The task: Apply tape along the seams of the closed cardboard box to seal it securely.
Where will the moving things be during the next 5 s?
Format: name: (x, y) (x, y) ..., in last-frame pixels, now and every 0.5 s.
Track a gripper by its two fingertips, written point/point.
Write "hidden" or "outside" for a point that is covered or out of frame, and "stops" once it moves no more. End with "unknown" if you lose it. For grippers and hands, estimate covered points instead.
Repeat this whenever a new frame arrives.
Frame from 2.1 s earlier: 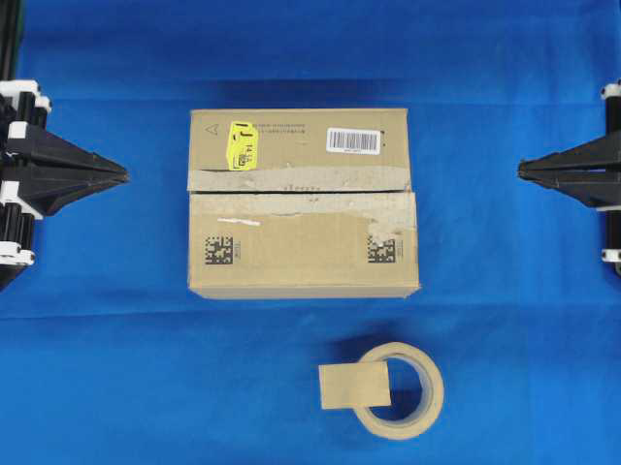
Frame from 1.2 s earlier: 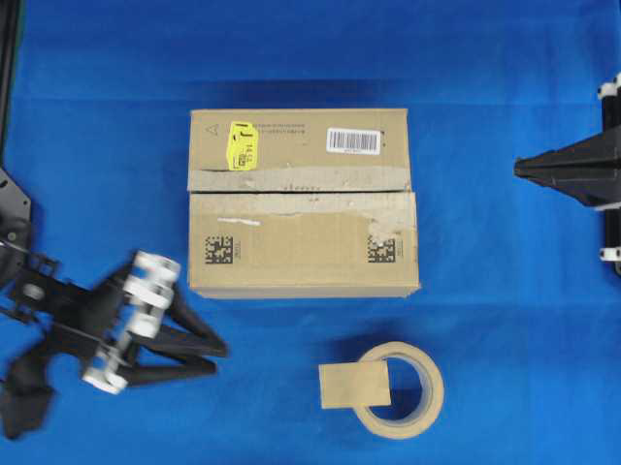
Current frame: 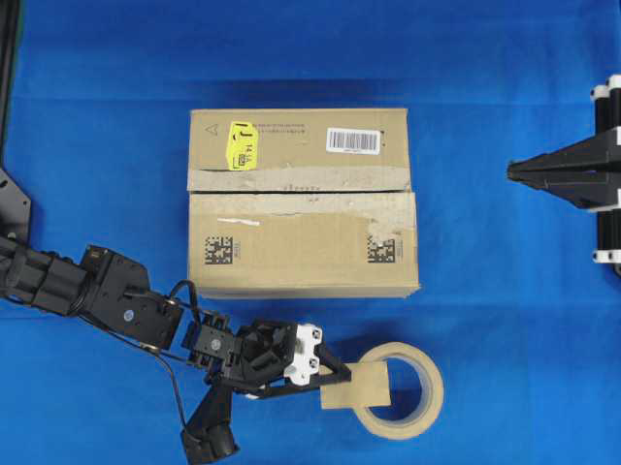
beige tape strip: (355, 385) (356, 387) (350, 379) (334, 305) (317, 231) (315, 180) (310, 190) (294, 196) (287, 196) stops
robot's left gripper: (352, 382)/(323, 390) (329, 402)/(327, 402) (327, 402)/(325, 403) (311, 353)/(309, 354) (306, 251)/(304, 252) (307, 196)/(305, 196) (305, 204)/(302, 205) (271, 221)/(268, 222) (262, 219)/(259, 220) stops
robot's right gripper: (519, 185)/(517, 162) (515, 188)/(513, 165) (513, 188)/(512, 166) (512, 189)/(510, 166) (513, 189)/(511, 167) (513, 189)/(511, 166) (508, 188)/(507, 165) (499, 191)/(498, 169) (485, 194)/(484, 173) (434, 198)/(433, 177) (332, 220)/(333, 160)

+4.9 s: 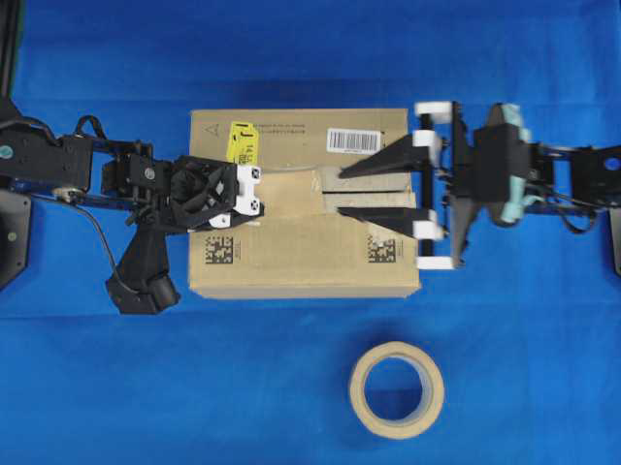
robot's left gripper: (263, 218)/(260, 218) (263, 218)/(260, 219) (263, 218)/(260, 219) (263, 216)/(261, 216) (265, 212)/(256, 215) (281, 204)/(238, 217) (281, 207)/(236, 220) (276, 209)/(231, 221) (274, 203)/(232, 217) (259, 170)/(247, 197) (278, 178)/(277, 182)
robot's right gripper: (344, 221)/(344, 160) (307, 216)/(310, 160) (304, 215)/(308, 169) (307, 218)/(311, 174) (307, 217)/(311, 173) (307, 217)/(312, 173) (310, 218)/(315, 175) (313, 218)/(318, 175) (317, 218)/(322, 176) (323, 196)/(326, 154) (281, 169)/(283, 151)

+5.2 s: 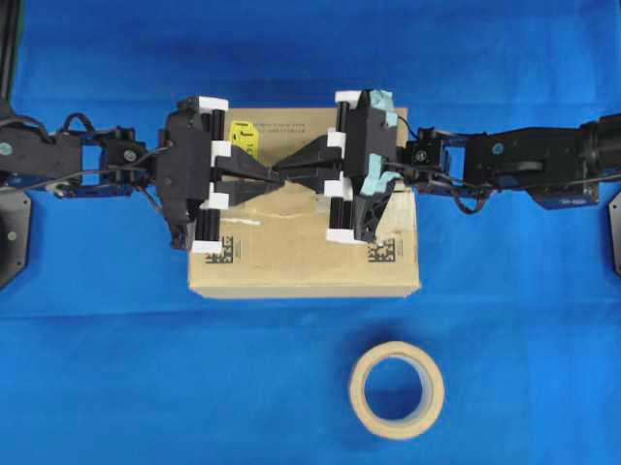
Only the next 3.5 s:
robot's left gripper: (283, 180)/(283, 184) (263, 184)/(263, 188) (252, 187)/(252, 191) (245, 191)/(245, 195) (292, 212)/(292, 216) (289, 206)/(289, 210) (258, 207)/(258, 211) (245, 216)/(245, 219)
robot's right gripper: (275, 179)/(277, 161) (277, 190)/(279, 173) (310, 201)/(312, 185) (335, 198)/(337, 181) (283, 191)/(285, 174) (277, 208)/(279, 191) (297, 222)/(300, 206) (314, 229)/(317, 214)

